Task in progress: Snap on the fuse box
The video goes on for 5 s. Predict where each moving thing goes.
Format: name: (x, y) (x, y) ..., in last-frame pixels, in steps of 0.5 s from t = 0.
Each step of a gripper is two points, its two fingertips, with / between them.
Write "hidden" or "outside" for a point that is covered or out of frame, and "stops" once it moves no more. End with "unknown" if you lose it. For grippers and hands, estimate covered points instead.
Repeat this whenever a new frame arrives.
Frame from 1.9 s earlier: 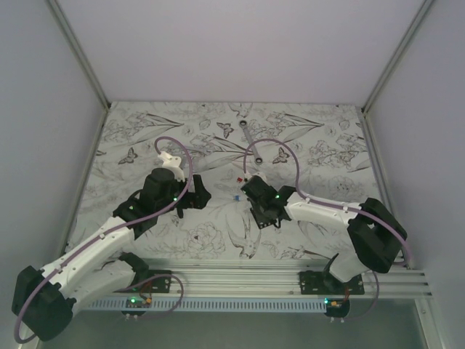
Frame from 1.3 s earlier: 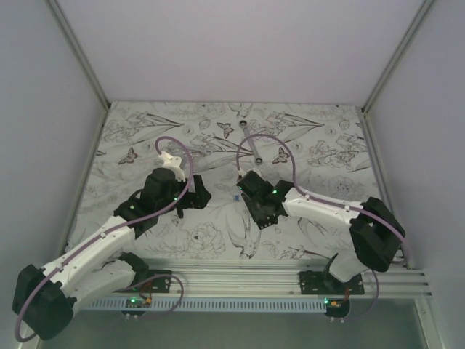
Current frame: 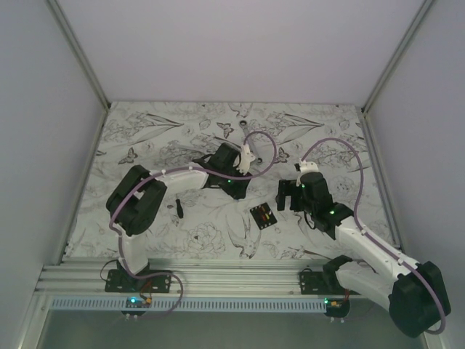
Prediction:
robot's left gripper: (239, 192)/(245, 197) (239, 196)/(246, 202) (236, 205)/(243, 213) (237, 205)/(244, 213) (239, 202)/(245, 208) (237, 203)/(243, 207) (239, 203)/(244, 207) (239, 204)/(242, 206) (235, 185)/(240, 186) (236, 179)/(241, 178) (241, 177)/(245, 176)
robot's right gripper: (277, 198)/(300, 196) (276, 198)/(299, 195) (275, 198)/(299, 195) (275, 198)/(298, 195) (275, 198)/(298, 195) (275, 198)/(298, 196) (275, 199)/(299, 196) (274, 200)/(297, 196) (255, 202)/(273, 196) (243, 194)/(255, 188) (236, 185)/(242, 181)

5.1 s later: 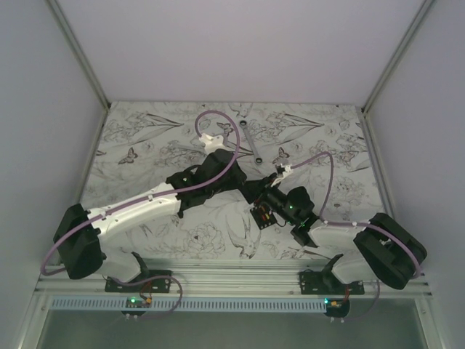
small blue fuse: hidden hidden hidden (243, 187) (242, 197) (243, 198) (243, 199) (243, 199) (241, 198) hidden hidden
robot's left gripper: (241, 177)/(246, 176) (242, 178)/(246, 177) (238, 178)/(251, 178) (234, 180)/(242, 189) (241, 194)/(242, 199) (242, 196)/(243, 200) (241, 194)/(242, 199) (243, 199)/(243, 202) (242, 199)/(242, 200) (227, 195)/(227, 195) (222, 202)/(223, 202)
robot's right gripper: (237, 184)/(241, 182) (239, 183)/(239, 183) (237, 185)/(237, 185) (238, 192)/(238, 192) (239, 202)/(239, 202) (239, 204)/(239, 204) (239, 205)/(239, 205) (239, 206)/(239, 206) (241, 205)/(242, 199) (271, 190)/(277, 189) (277, 207)/(281, 207)

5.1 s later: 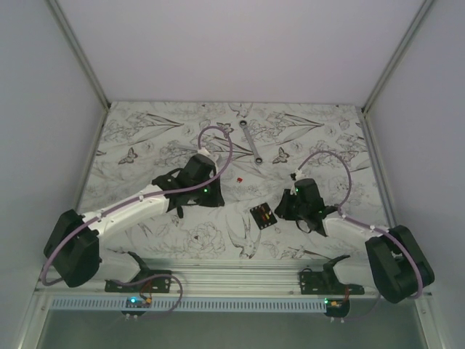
black fuse box: (263, 216) (257, 217) (255, 217) stops
robot's left gripper: (223, 203)/(224, 203) (230, 205)/(231, 205) (244, 205)/(245, 205) (249, 206)/(250, 206) (250, 206)/(251, 207) (250, 208)/(251, 209) (248, 208)/(249, 209) stops
robot's right gripper: (275, 211)/(278, 211) (263, 220)/(265, 220) (275, 211)/(281, 212) (282, 207)/(300, 211) (281, 207)/(303, 212) stops

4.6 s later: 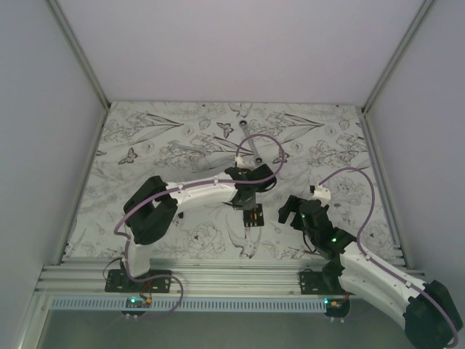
robot's right gripper: (280, 210)/(302, 215) (280, 210)/(302, 215) (280, 210)/(302, 215) (280, 210)/(302, 215) (278, 211)/(297, 214) (267, 215)/(274, 216) (255, 218)/(258, 218) stops

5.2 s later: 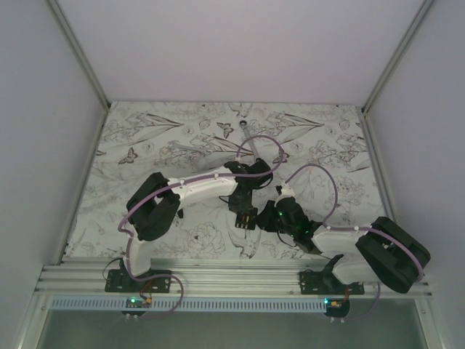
robot's right gripper: (254, 219)/(257, 219) (254, 219)/(257, 219) (254, 219)/(257, 219) (254, 219)/(258, 219) (263, 212)/(274, 212) (267, 212)/(281, 212) (268, 212)/(283, 212) (269, 212)/(284, 213) (269, 213)/(284, 213) stops

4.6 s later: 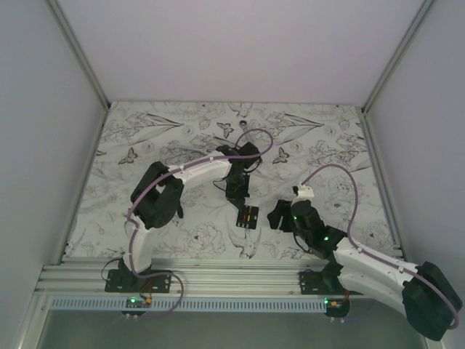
robot's left gripper: (241, 211)/(242, 211) (242, 211)/(242, 211) (234, 205)/(243, 205) (236, 174)/(248, 177) (236, 177)/(243, 180) (238, 178)/(244, 181) (235, 183)/(240, 184) (222, 184)/(230, 185) (228, 184)/(241, 182) (234, 181)/(243, 177) (234, 181)/(239, 179)

